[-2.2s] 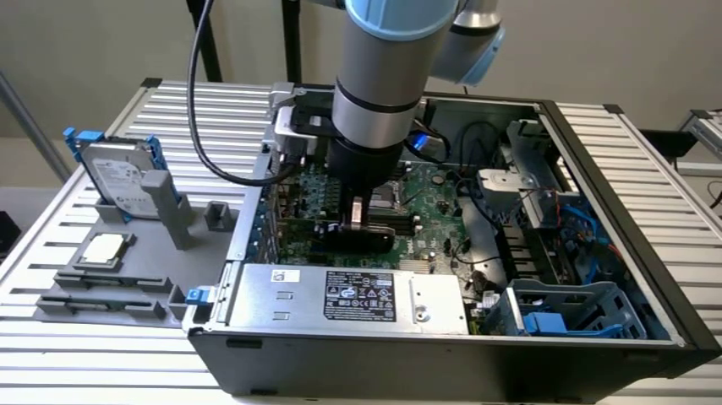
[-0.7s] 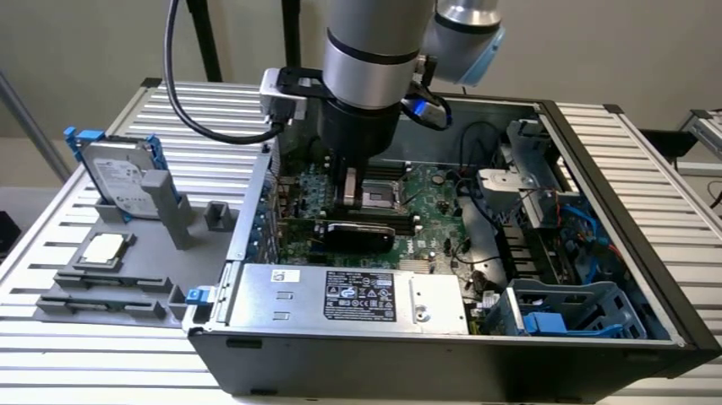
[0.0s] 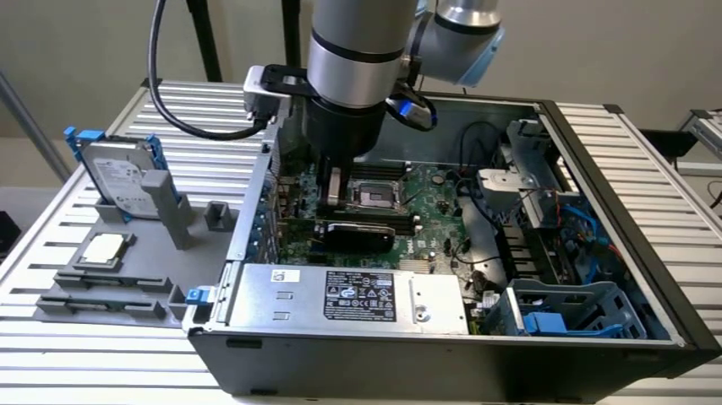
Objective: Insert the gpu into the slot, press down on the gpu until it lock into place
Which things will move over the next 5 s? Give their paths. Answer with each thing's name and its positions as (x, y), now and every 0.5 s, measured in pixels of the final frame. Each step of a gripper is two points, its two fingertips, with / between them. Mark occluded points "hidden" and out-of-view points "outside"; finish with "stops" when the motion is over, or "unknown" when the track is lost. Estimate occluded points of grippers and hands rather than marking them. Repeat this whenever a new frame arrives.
gripper: (325, 209)/(325, 209) (314, 209)/(314, 210) (299, 209)/(299, 209) (286, 207)/(286, 207) (284, 205)/(284, 206) stops

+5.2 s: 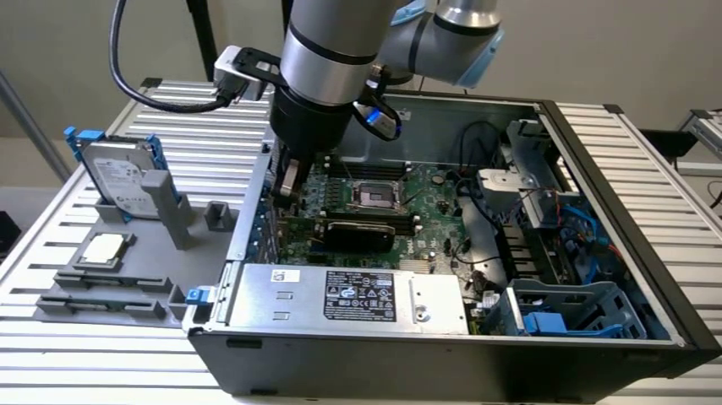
gripper: (283, 201)/(283, 201) (283, 200)/(283, 201) (282, 200)/(282, 200) (281, 200)/(281, 200) (281, 202)/(280, 202) (281, 203)/(281, 204) (280, 201)/(280, 201) (288, 197)/(288, 197) (295, 197)/(295, 197) (306, 199)/(306, 200) (317, 200)/(317, 201)

